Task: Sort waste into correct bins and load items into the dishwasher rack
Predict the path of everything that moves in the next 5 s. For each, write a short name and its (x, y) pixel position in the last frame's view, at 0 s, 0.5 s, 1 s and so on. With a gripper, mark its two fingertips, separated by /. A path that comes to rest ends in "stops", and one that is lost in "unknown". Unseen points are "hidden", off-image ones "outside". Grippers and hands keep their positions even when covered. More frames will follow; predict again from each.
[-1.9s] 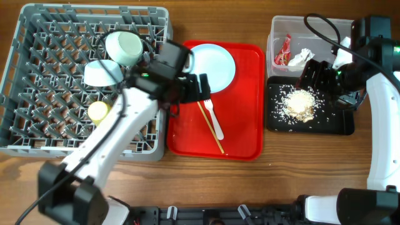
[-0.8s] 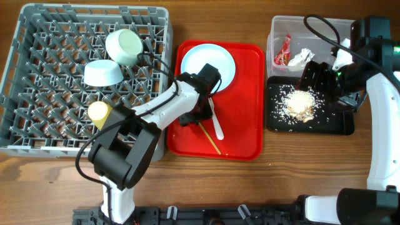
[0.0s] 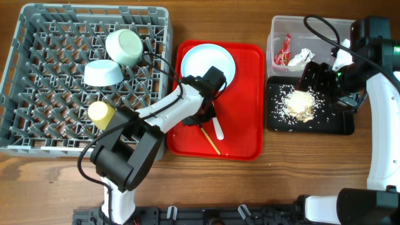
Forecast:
wooden chopstick: (204, 131) (201, 128) (185, 118) (169, 107) (159, 101) stops
white plastic fork: (214, 116) (214, 116) (214, 116) (214, 116) (214, 116) (214, 116) (214, 116) (213, 117) (188, 99) (156, 77) (147, 76)
robot's left gripper: (195, 121)/(201, 120) (198, 117)/(198, 117) (166, 80)/(166, 80) (144, 72)/(158, 74) (192, 87)/(211, 86) (203, 110)/(220, 108) (205, 111)/(217, 111) (212, 115)/(216, 115) (211, 116)/(212, 116) (160, 69)/(160, 69) (143, 67)/(158, 68)

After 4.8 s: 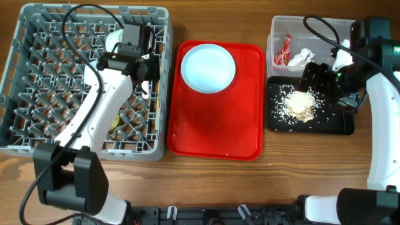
white plastic fork: (146, 74) (149, 80) (151, 85) (154, 90) (154, 90) (154, 90) (157, 90) (155, 90) stops
light blue plate: (208, 68) (206, 70) (205, 73) (203, 75) (200, 72) (191, 52) (160, 47) (159, 54) (159, 61) (158, 66) (158, 66)
robot's left gripper: (142, 68)/(151, 68) (179, 57)/(200, 63) (211, 80)/(227, 94) (218, 97)/(219, 98) (218, 96)/(218, 96) (213, 61)/(213, 61) (168, 39)/(168, 39) (151, 49)/(170, 39) (116, 87)/(147, 78) (117, 106)/(151, 101) (110, 136)/(146, 139)
robot's right gripper: (296, 88)/(329, 103) (296, 88)/(329, 103) (296, 88)/(329, 103) (296, 88)/(329, 103) (296, 88)/(329, 103) (296, 89)/(329, 103) (296, 89)/(329, 103) (296, 89)/(329, 103) (286, 49)/(317, 56) (284, 75)/(318, 79) (288, 113)/(323, 115)

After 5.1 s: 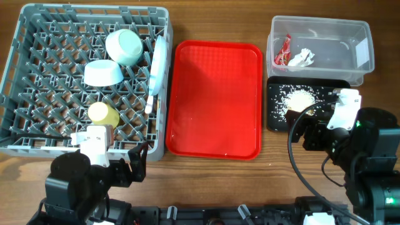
robot's left gripper: (110, 142)/(146, 144) (110, 142)/(146, 145) (110, 143)/(146, 145) (110, 143)/(146, 145) (110, 143)/(146, 145) (110, 143)/(146, 145) (96, 137)/(130, 133) (99, 117)/(133, 116) stops
robot's right gripper: (288, 112)/(323, 114) (284, 110)/(318, 113) (289, 113)/(324, 110) (285, 112)/(318, 110) (281, 116)/(314, 113) stops

